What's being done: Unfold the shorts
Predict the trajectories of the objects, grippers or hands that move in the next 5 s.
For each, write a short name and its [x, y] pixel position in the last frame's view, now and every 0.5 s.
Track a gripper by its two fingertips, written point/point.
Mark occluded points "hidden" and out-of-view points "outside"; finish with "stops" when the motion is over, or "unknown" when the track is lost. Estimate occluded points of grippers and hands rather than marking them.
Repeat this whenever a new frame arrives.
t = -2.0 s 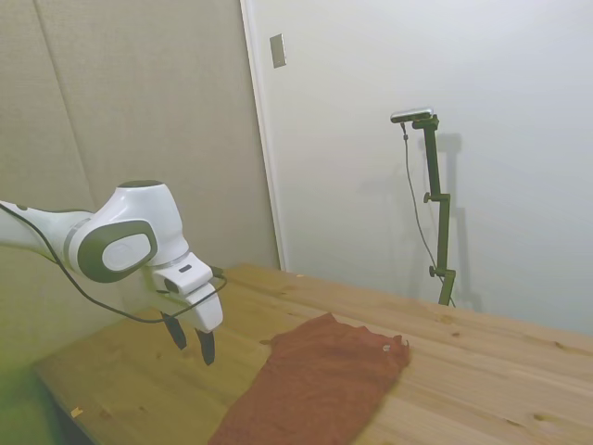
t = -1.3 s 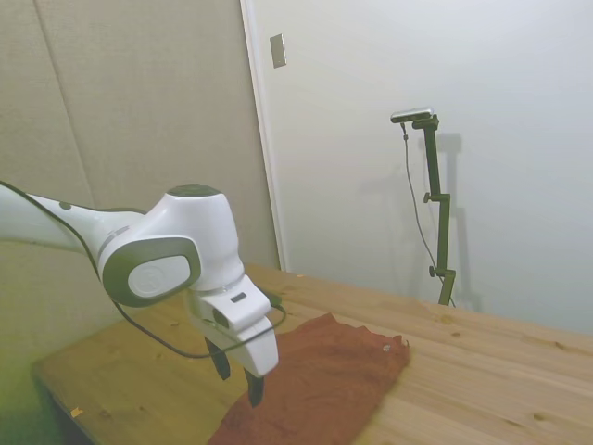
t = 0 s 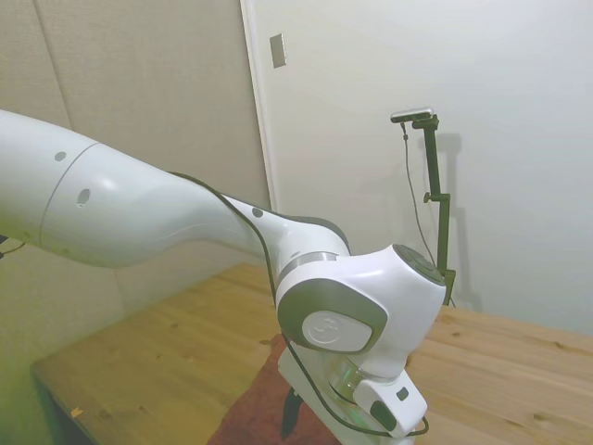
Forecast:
rust-orange shorts: [308, 391] [307, 391] [304, 391] [303, 391] [302, 390] [300, 387] [299, 384] [296, 382] [284, 383] [279, 382] [275, 382]
gripper: outside/[288, 436] outside/[268, 426] outside/[254, 418] outside/[261, 431] [277, 438]/[273, 433] [252, 391]/[252, 391] [237, 355]/[237, 355] [226, 351]/[226, 351] [196, 358]/[196, 358] [176, 369]/[176, 369] [176, 374]/[171, 376]

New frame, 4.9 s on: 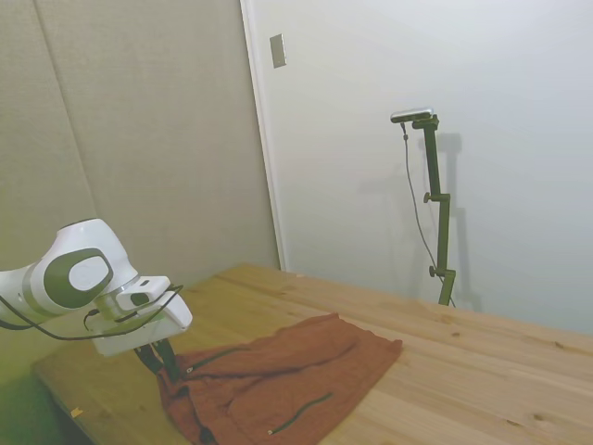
rust-orange shorts: [275, 382] [275, 382] [275, 382] [275, 382] [275, 382] [275, 382] [275, 382] [275, 382] [275, 382] [279, 379] [283, 372]
gripper: [174, 375]/[173, 375] [201, 355]/[184, 356] [266, 333]/[243, 322] [350, 348]/[327, 329] [353, 345]/[328, 325] [340, 348]/[316, 329] [344, 349]/[323, 332] [338, 345]/[330, 338] [335, 342]/[335, 342] [333, 317]/[333, 317] [312, 285]/[312, 285]

